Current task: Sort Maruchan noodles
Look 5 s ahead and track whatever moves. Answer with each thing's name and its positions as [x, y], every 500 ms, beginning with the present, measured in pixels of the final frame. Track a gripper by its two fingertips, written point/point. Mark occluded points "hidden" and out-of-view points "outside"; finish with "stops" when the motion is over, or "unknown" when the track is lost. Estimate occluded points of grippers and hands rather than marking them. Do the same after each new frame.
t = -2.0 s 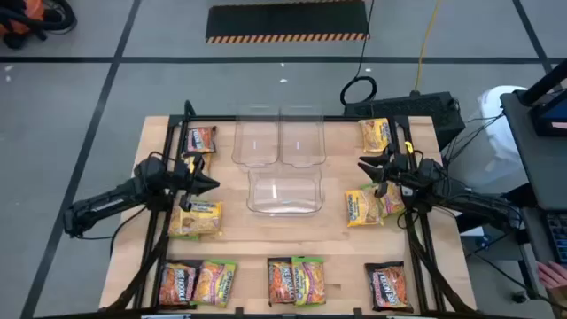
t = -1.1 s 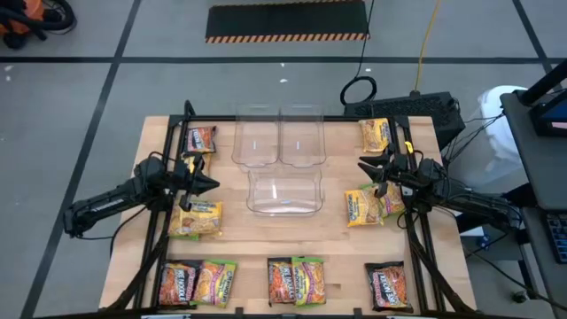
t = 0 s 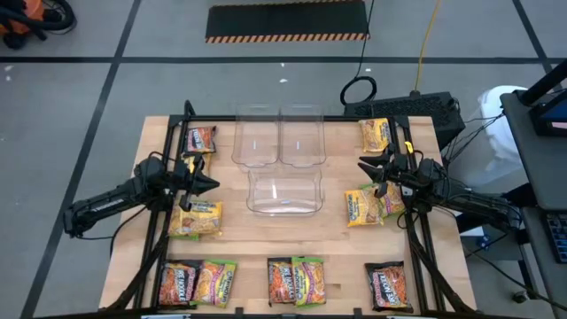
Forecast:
robot's right gripper: [358, 164]/[359, 159] [358, 164]/[359, 159] [358, 164]/[359, 159] [358, 163]/[359, 159] [358, 163]/[359, 159] [358, 163]/[359, 159] [358, 165]/[358, 161] [357, 169]/[357, 164] [358, 167]/[359, 163] [360, 180]/[360, 175] [362, 206]/[361, 202]

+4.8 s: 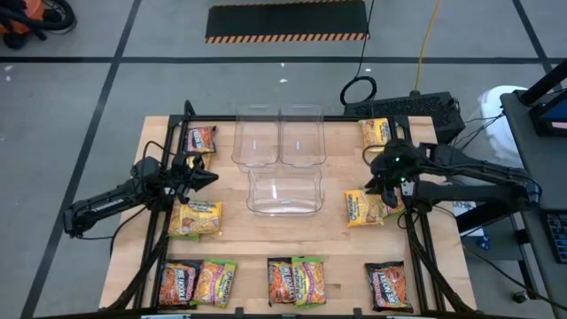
robot's right gripper: [365, 194]/[364, 189] [362, 220]/[361, 215] [373, 221]/[373, 216] [379, 225]/[380, 220] [383, 223]/[383, 217] [381, 225]/[382, 219] [382, 223]/[383, 218] [379, 218]/[380, 212] [375, 220]/[376, 215] [376, 217]/[377, 212] [375, 214]/[376, 208]

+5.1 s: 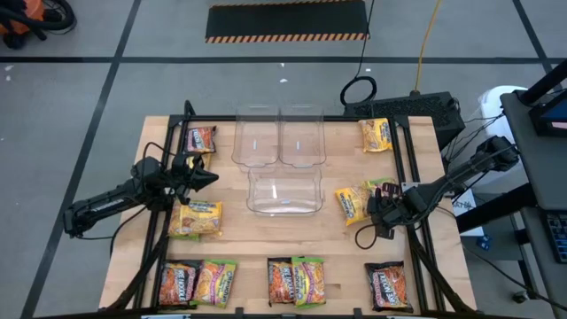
yellow noodle packet: [356, 205] [355, 206] [353, 206] [349, 206] [345, 205] [347, 201] [348, 190] [342, 177] [323, 175] [307, 173] [299, 179]
robot's right gripper: [375, 215]/[376, 210] [371, 220]/[371, 215] [369, 219]/[369, 218] [357, 223]/[357, 223] [350, 223]/[350, 223] [349, 209]/[349, 209] [348, 193]/[348, 193] [342, 181]/[342, 181] [321, 178]/[321, 178] [303, 177]/[303, 177] [294, 183]/[294, 183]

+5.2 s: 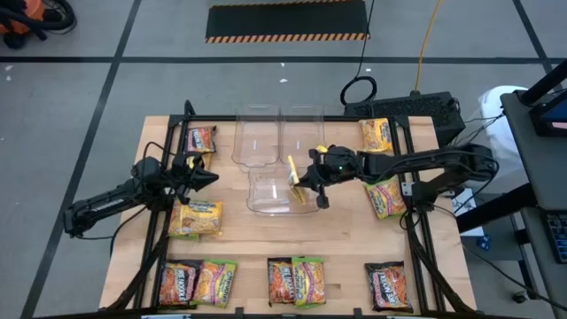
yellow noodle packet: [296, 181] [294, 182] [292, 183] [296, 183] [302, 183] [309, 183] stops
robot's right gripper: [293, 185]/[293, 185] [290, 187]/[290, 187] [291, 186]/[291, 186] [302, 183]/[302, 183] [304, 184]/[304, 184] [308, 185]/[308, 185] [318, 186]/[318, 186] [319, 191]/[319, 191] [319, 191]/[319, 191] [319, 192]/[319, 189] [319, 189]/[319, 184]

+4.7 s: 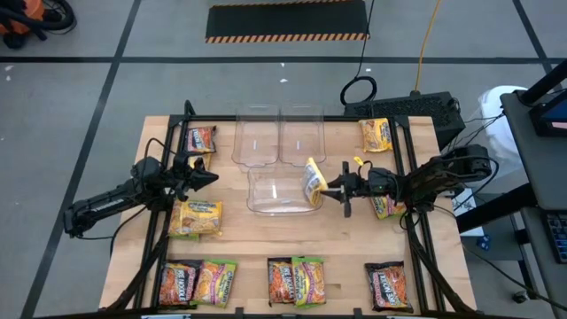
robot's right gripper: [319, 189]/[319, 185] [320, 191]/[320, 186] [330, 192]/[330, 187] [330, 187]/[330, 183] [340, 169]/[341, 165] [356, 158]/[357, 153] [373, 164]/[374, 159] [370, 164]/[371, 159] [366, 154]/[366, 150] stops

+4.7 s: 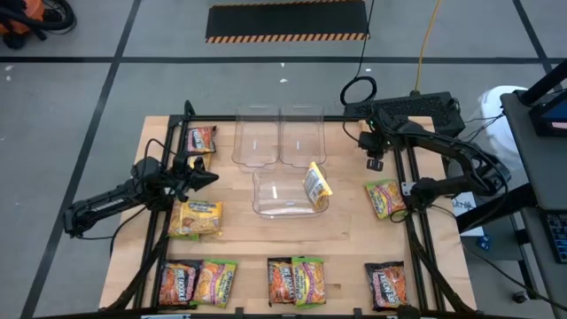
yellow noodle packet: [376, 135] [376, 135] [376, 135] [375, 135] [374, 134] [373, 134] [369, 137] [364, 141] [358, 132] [341, 130] [315, 149]
robot's right gripper: [366, 152]/[367, 148] [366, 150]/[366, 146] [365, 151]/[366, 147] [363, 149]/[364, 146] [363, 147]/[363, 147] [367, 141]/[367, 141] [370, 135]/[370, 135] [370, 131]/[370, 131] [367, 119]/[367, 119] [348, 118]/[348, 118] [317, 136]/[317, 136]

